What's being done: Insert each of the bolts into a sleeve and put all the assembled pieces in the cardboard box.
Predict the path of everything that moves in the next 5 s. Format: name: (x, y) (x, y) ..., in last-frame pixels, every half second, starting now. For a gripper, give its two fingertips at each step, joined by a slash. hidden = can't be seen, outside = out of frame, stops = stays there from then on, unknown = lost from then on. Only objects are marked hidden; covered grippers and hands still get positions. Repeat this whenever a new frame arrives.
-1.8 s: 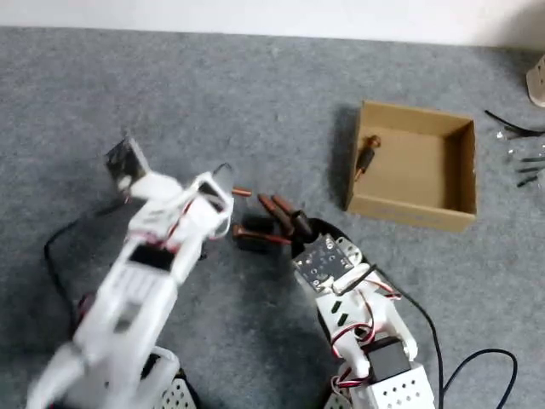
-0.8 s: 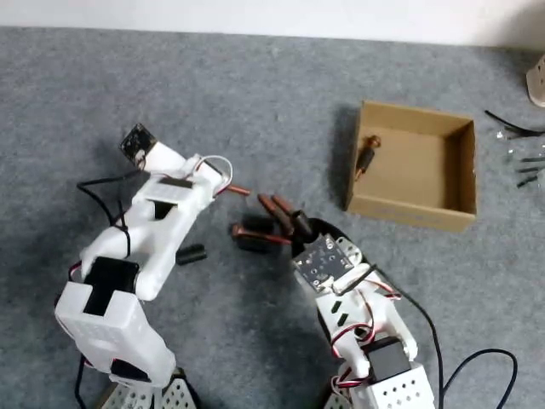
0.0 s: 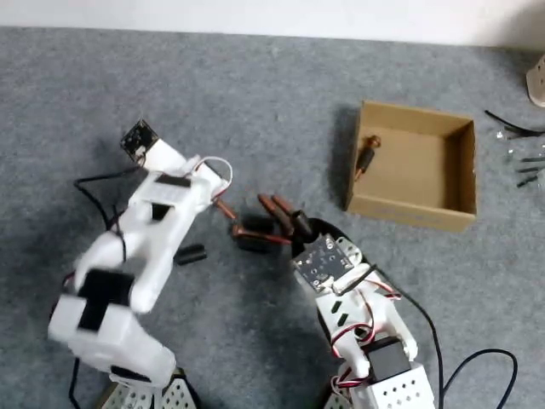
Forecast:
copper bolt: (216, 199) (229, 185) (262, 199) (264, 199) (267, 199) (270, 195) (274, 190) (274, 188) (275, 178) (286, 188) (238, 169)
left gripper: (204, 189)/(210, 189) (217, 170)/(228, 165) (250, 181)/(261, 177) (253, 181)/(263, 177) (256, 180)/(266, 176) (260, 175)/(270, 171) (264, 170)/(274, 166) (266, 167)/(276, 164) (268, 156)/(277, 154) (282, 167)/(291, 164) (229, 150)/(238, 147)

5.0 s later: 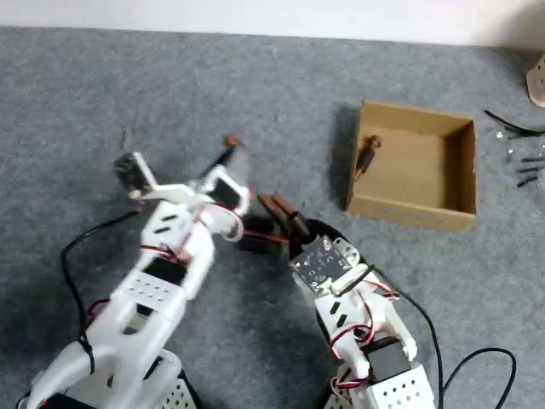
copper bolt: (241, 168) (190, 185) (182, 185) (185, 189) (191, 195) (200, 200) (225, 197) (251, 194) (266, 191) (273, 187) (278, 184)
left gripper: (232, 148)/(241, 146) (181, 172)/(190, 169) (172, 176)/(181, 173) (175, 180)/(183, 176) (181, 183)/(188, 180) (189, 186)/(197, 182) (213, 181)/(222, 177) (237, 176)/(246, 171) (252, 172)/(262, 167) (260, 169)/(269, 164) (265, 168)/(275, 162)

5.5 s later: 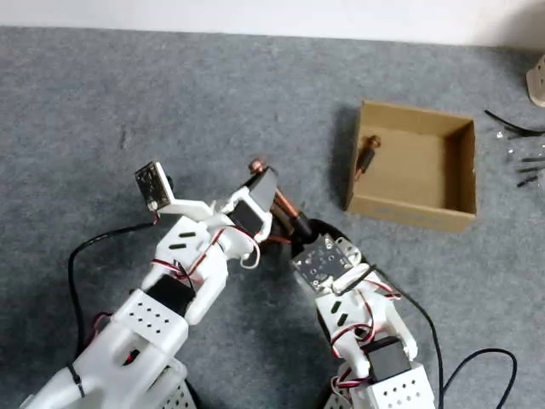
copper bolt: (275, 187) (285, 204) (289, 210) (291, 210) (294, 209) (303, 203) (325, 196) (356, 188) (386, 180) (395, 164) (385, 164)
black sleeve: (302, 225) (301, 226) (301, 226) (302, 225) (305, 223) (312, 218) (331, 207) (359, 194) (387, 180) (395, 157) (386, 154)
left gripper: (261, 172)/(271, 167) (272, 187)/(282, 182) (274, 191)/(285, 187) (268, 198)/(292, 189) (261, 201)/(295, 189) (250, 188)/(281, 177) (241, 186)/(270, 176) (232, 191)/(262, 181) (224, 196)/(254, 186) (221, 200)/(252, 188) (221, 199)/(253, 188)
right gripper: (295, 232)/(312, 222) (293, 233)/(309, 222) (293, 233)/(309, 222) (295, 232)/(311, 221) (297, 230)/(315, 220) (303, 225)/(320, 215) (321, 212)/(340, 204) (349, 196)/(369, 190) (376, 179)/(398, 176) (385, 157)/(405, 156) (378, 154)/(397, 156)

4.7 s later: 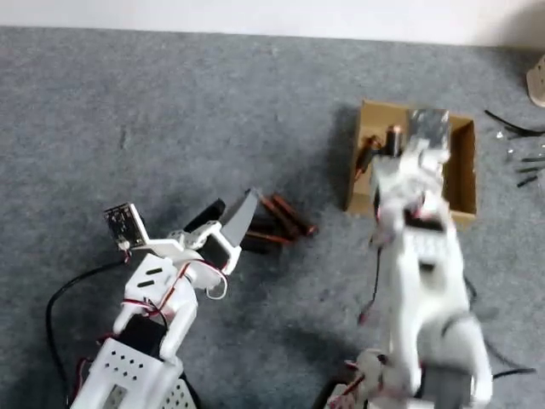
copper bolt: (393, 155) (381, 170) stops
black sleeve: (393, 145) (382, 160) stops
black sleeve: (258, 224) (258, 224) (258, 224) (258, 224) (258, 224) hidden (255, 222) (261, 229) (306, 246) (348, 258) (357, 261)
black sleeve: (253, 245) (253, 245) (253, 245) (253, 245) (253, 245) (251, 249) (250, 253) stops
left gripper: (221, 200)/(254, 188) (221, 199)/(253, 187) (191, 195)/(219, 178) (162, 192)/(185, 169) (152, 192)/(173, 167) (150, 192)/(170, 166) (150, 192)/(170, 166) (150, 192)/(170, 166) (150, 192)/(171, 166) (153, 192)/(175, 166) (156, 192)/(178, 166)
right gripper: (383, 147)/(402, 147) (374, 159)/(394, 163) (320, 194)/(338, 189) (267, 228)/(283, 215) (256, 234)/(269, 215) (253, 236)/(265, 216) (253, 232)/(262, 216) (260, 236)/(267, 222) (305, 254)/(312, 239) (347, 266)/(355, 252) (355, 268)/(363, 254)

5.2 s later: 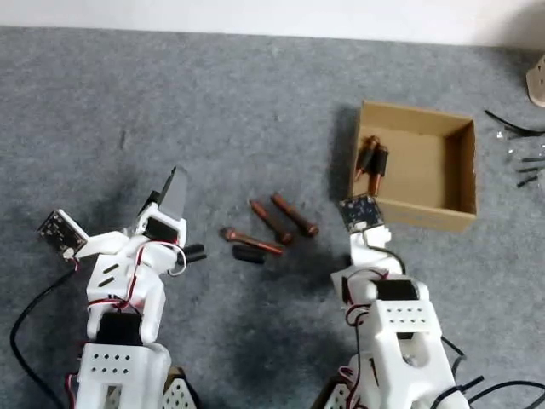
copper bolt: (252, 241) (252, 241) (252, 241) (252, 241) (252, 241) (252, 241) (252, 241) (252, 242) (252, 244) (245, 249) (241, 252)
black sleeve: (357, 261) hidden hidden (355, 256) (364, 251) stops
black sleeve: (249, 255) (249, 255) (249, 255) (249, 255) (249, 255) (249, 255) (249, 255) (248, 255) (247, 258) (239, 267) (233, 272)
left gripper: (156, 192)/(178, 166) (156, 192)/(178, 166) (156, 192)/(178, 166) (167, 193)/(192, 170) (177, 205)/(208, 184) (211, 220)/(238, 207) (228, 235)/(254, 223) (227, 240)/(251, 230) (227, 240)/(248, 231) (229, 240)/(244, 232) (231, 236)/(241, 233)
right gripper: (354, 268)/(362, 254) (352, 267)/(361, 253) (359, 263)/(368, 250) (353, 264)/(363, 251) (358, 257)/(373, 247) stops

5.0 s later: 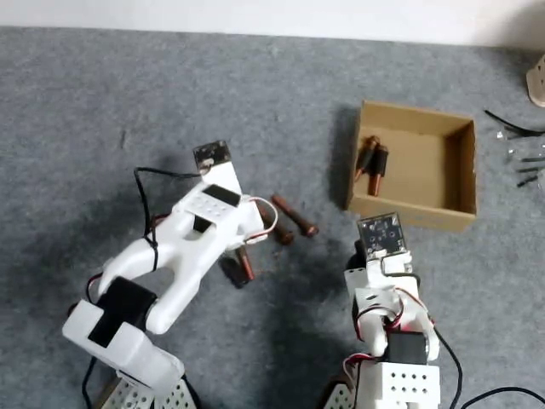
copper bolt: (241, 252) (232, 227) hidden hidden hidden (232, 180) (256, 205) (256, 203) (256, 200) (255, 199) (259, 202)
black sleeve: (365, 250) (365, 250) (364, 251) (342, 241) (321, 231) (301, 224) (287, 225) (288, 228) stops
left gripper: (231, 236)/(241, 233) (227, 214)/(238, 213) (227, 200)/(237, 201) (220, 188)/(232, 186) (214, 176)/(227, 171) (214, 171)/(228, 163) (241, 193)/(254, 186) (241, 188)/(254, 182) (240, 185)/(253, 179) (238, 184)/(251, 178) (244, 189)/(258, 182)
right gripper: (359, 256)/(374, 246) (359, 256)/(374, 246) (357, 257)/(372, 247) (335, 247)/(351, 237) (314, 237)/(330, 226) (293, 229)/(311, 218) (279, 231)/(296, 218) (278, 233)/(295, 220) stops

